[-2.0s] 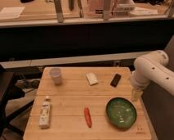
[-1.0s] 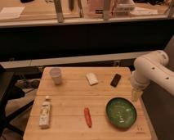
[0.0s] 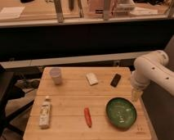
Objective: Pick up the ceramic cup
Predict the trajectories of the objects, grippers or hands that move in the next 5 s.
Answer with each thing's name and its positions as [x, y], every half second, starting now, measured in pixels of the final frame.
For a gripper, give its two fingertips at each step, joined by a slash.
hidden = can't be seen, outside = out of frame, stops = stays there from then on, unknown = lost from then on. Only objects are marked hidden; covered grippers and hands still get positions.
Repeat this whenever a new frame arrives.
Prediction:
robot's right gripper: [134, 101]/[129, 81] [126, 95]/[121, 76] [117, 90]/[111, 72] [109, 85]/[101, 67] [100, 80]/[91, 63] [93, 77]/[83, 61] [87, 75]/[77, 59] [83, 73]/[71, 58] [80, 71]/[67, 57] [77, 71]/[64, 57] [74, 70]/[60, 58]

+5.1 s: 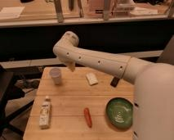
robot's right gripper: [74, 70]/[60, 58] [71, 72]/[57, 61] [70, 74]/[56, 64] [69, 74]/[55, 65] [68, 75]/[53, 66] [67, 76]/[53, 68] [67, 77]/[53, 69] [67, 78]/[53, 70] [67, 80]/[53, 71] [67, 81]/[53, 73] [64, 80]/[55, 75]

